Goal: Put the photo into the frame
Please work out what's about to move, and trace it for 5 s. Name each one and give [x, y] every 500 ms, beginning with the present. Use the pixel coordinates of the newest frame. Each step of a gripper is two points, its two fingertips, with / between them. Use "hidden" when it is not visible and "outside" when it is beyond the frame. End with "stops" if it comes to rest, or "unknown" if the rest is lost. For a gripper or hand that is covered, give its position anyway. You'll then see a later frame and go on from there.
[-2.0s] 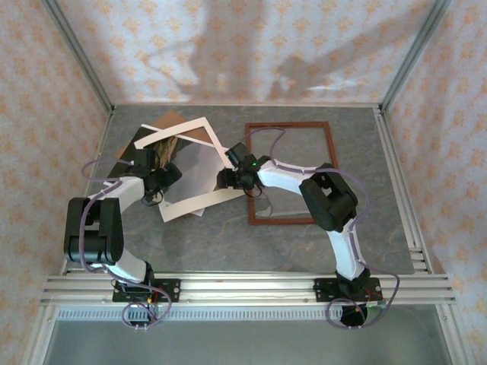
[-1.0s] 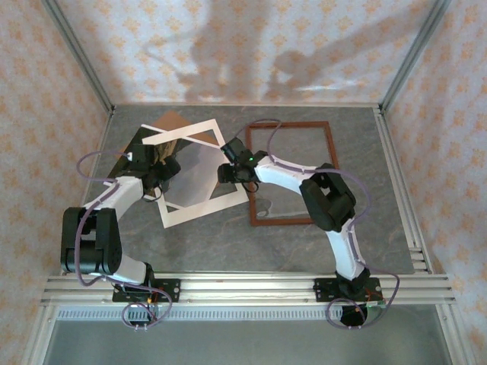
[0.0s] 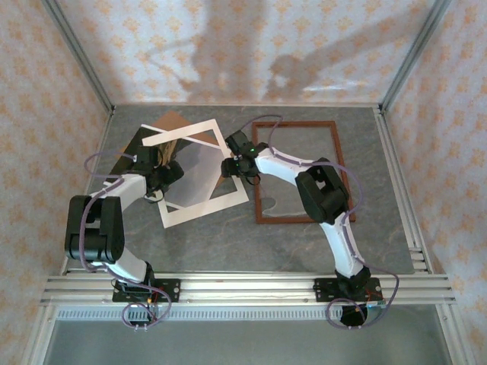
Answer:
white mat border: [193, 170] [191, 171] [184, 172] [181, 172] [180, 173] [180, 173] [180, 173] [184, 173] [190, 174] stops
robot's left gripper: [156, 185]/[177, 172] [157, 187]/[178, 174] [157, 189]/[178, 176] [157, 189]/[178, 177] [158, 189]/[179, 176] [153, 183]/[174, 170] [136, 183]/[156, 168] [147, 187]/[167, 173] [157, 191]/[176, 177] stops
robot's right gripper: [227, 172]/[243, 171] [223, 172]/[238, 171] [216, 173]/[228, 174] [217, 174]/[225, 176] [217, 178]/[221, 180] [220, 175]/[226, 177] [221, 174]/[231, 175] [222, 177]/[235, 178] [226, 188]/[237, 190] [224, 179]/[236, 181] [222, 186]/[233, 184]

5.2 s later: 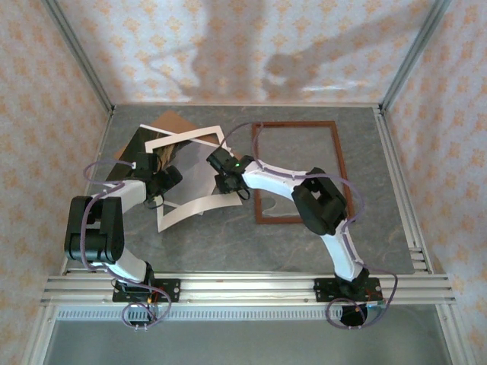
white mat border: [192, 173] [199, 169] [206, 166] [214, 163] [262, 159] [295, 156] [299, 157] [301, 163] [301, 167] stops
robot's left gripper: [157, 191]/[176, 177] [157, 191]/[177, 177] [158, 180]/[177, 165] [153, 156]/[171, 140] [154, 163]/[172, 147] [158, 167]/[175, 151] [164, 167]/[181, 151] [168, 168]/[184, 152] [170, 167]/[186, 152] [174, 168]/[190, 153] [175, 168]/[191, 153]
robot's right gripper: [224, 186]/[233, 183] [235, 183]/[237, 182] [241, 176]/[243, 175] [259, 165]/[259, 164] [322, 168]/[322, 168] [341, 170]/[342, 170] [342, 171]/[342, 171] [344, 178]/[344, 178] [345, 182]/[345, 182] [342, 181]/[343, 181] [342, 175]/[344, 173]

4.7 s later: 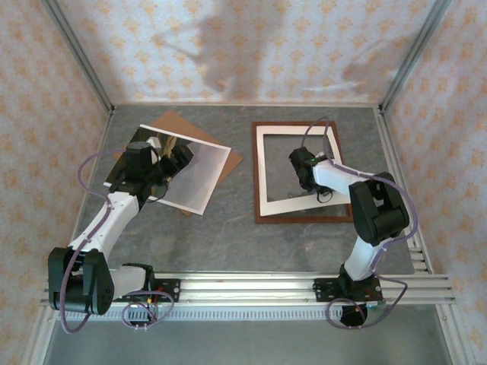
robot's left gripper: [174, 168]/[190, 153] [175, 168]/[192, 153] [177, 169]/[193, 154] [182, 172]/[199, 157] [184, 173]/[202, 159] [184, 173]/[202, 159] [184, 173]/[201, 159] [182, 176]/[200, 162] stops
robot's right gripper: [343, 179]/[344, 179] [341, 176]/[343, 174] [336, 181]/[341, 178] [303, 196]/[318, 197] [293, 208]/[312, 211] [289, 207]/[307, 211] [288, 198]/[307, 201] [266, 168]/[284, 172] [245, 139]/[261, 146] stops

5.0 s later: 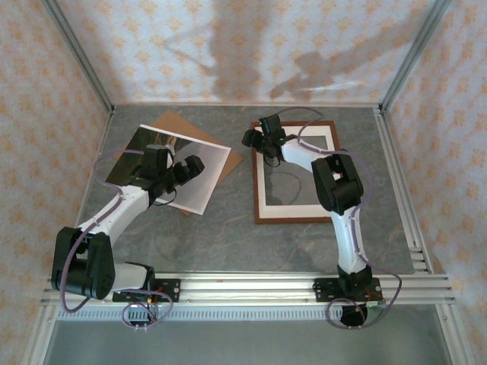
landscape photo: [170, 167] [170, 167] [169, 170] [169, 171] [169, 171] [172, 179] [172, 182] [171, 182] [171, 181] [177, 177] [184, 175]
brown backing board: [179, 160] [179, 160] [179, 160] [179, 160] [179, 160] [184, 167] [186, 171] [186, 172] [186, 172] [193, 168] [196, 165]
robot's left gripper: [181, 179]/[201, 166] [179, 169]/[200, 157] [191, 182]/[212, 174] [167, 185]/[189, 175] [190, 168]/[210, 159] [207, 180]/[226, 173] [180, 185]/[200, 177] [143, 188]/[162, 172] [149, 196]/[167, 180] [154, 192]/[170, 177] [168, 191]/[185, 177]
robot's right gripper: [246, 140]/[262, 147] [233, 154]/[251, 156] [245, 168]/[264, 169] [233, 175]/[251, 174] [222, 175]/[239, 175] [257, 165]/[276, 166] [240, 169]/[260, 168] [213, 180]/[230, 177] [221, 198]/[237, 196] [222, 194]/[238, 192] [222, 197]/[236, 196]

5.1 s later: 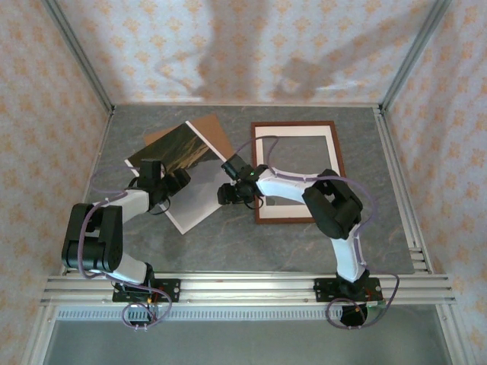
landscape photo: [186, 174] [186, 174] [186, 174] [186, 174] [186, 174] [186, 173] [189, 167] [188, 164] [188, 163] [187, 162] [176, 139]
robot's left gripper: [169, 191]/[186, 178] [147, 190]/[167, 175] [147, 194]/[165, 178] [150, 196]/[167, 180] [151, 195]/[165, 181] [152, 194]/[164, 181] [163, 183]/[175, 171] [161, 173]/[174, 160] [162, 169]/[170, 160] [169, 174]/[169, 174] [164, 139]/[164, 139]
robot's right gripper: [223, 200]/[236, 199] [217, 191]/[233, 189] [211, 183]/[225, 181] [212, 183]/[225, 182] [212, 183]/[225, 182] [212, 183]/[225, 182] [213, 182]/[226, 181] [212, 182]/[225, 181] [211, 182]/[224, 181] [211, 181]/[224, 181] [232, 143]/[253, 143]

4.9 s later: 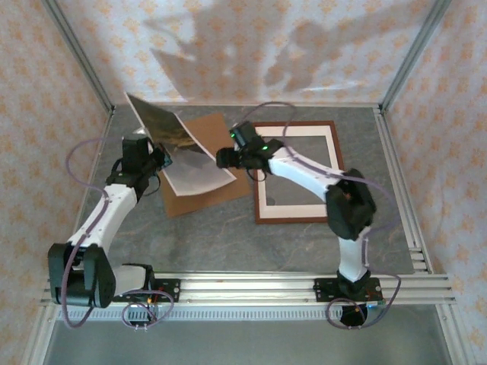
landscape photo: [179, 149] [175, 122] [201, 171] [215, 180] [219, 185] [221, 187] [224, 186] [277, 185] [285, 168] [292, 167] [295, 169]
robot's left gripper: [165, 153]/[165, 153] [169, 120]/[170, 120] [216, 175]/[216, 175] [236, 188]/[236, 188] [243, 194]/[244, 194] [248, 199]/[248, 199] [234, 185]/[254, 189] [206, 167]/[233, 170] [211, 172]/[237, 175] [214, 174]/[241, 178] [217, 173]/[243, 177]
robot's right gripper: [221, 161]/[240, 160] [282, 132]/[303, 138] [276, 139]/[292, 150] [248, 145]/[264, 156] [249, 149]/[261, 155] [260, 156]/[262, 157] [261, 149]/[261, 149] [299, 137]/[299, 137] [312, 126]/[312, 126] [318, 127]/[318, 127] [319, 129]/[319, 129]

